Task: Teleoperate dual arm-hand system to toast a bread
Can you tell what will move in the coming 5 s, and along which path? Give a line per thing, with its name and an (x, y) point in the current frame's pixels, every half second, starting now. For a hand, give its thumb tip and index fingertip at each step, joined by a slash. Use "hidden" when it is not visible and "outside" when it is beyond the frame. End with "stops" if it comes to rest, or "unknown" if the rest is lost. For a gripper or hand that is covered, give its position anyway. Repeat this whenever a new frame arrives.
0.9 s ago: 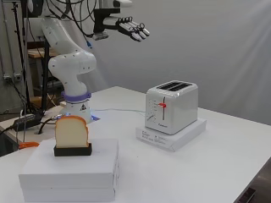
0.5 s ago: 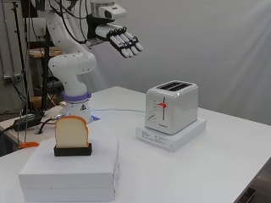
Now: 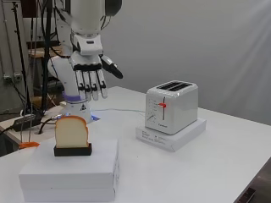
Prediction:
slice of bread: (72, 134) (72, 134) (72, 133) (72, 131) (82, 126) (157, 80) (188, 44) (188, 65) (186, 71) (182, 74) (180, 74)
five-fingered robot hand: (122, 77)/(105, 97) (110, 95)/(94, 120) (93, 103)/(77, 132) (74, 121)/(66, 139) (76, 117)/(73, 122) (152, 73)/(151, 71) (185, 38)/(188, 37) (188, 62)/(192, 63) (185, 69)/(189, 70) (180, 72)/(185, 73) (178, 71)/(183, 72)

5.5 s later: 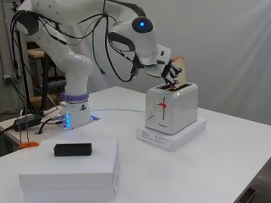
slice of bread: (178, 73) (179, 87) (179, 90) (179, 90) (179, 90) (179, 90) (180, 90) (181, 90) (182, 89) (182, 90) (182, 97)
red toaster lever: (162, 105) (162, 105) (162, 105) (162, 105) (163, 105) (164, 105) (166, 105) (167, 104) (167, 104) (167, 104) (167, 115)
five-fingered robot hand: (177, 70)/(181, 71) (181, 73)/(191, 78) (177, 76)/(189, 85) (163, 91)/(171, 106) (164, 98)/(171, 116) (167, 102)/(175, 122) (168, 106)/(176, 126) (169, 110)/(176, 129) (165, 108)/(172, 128) (168, 103)/(176, 122) (168, 113)/(173, 137)

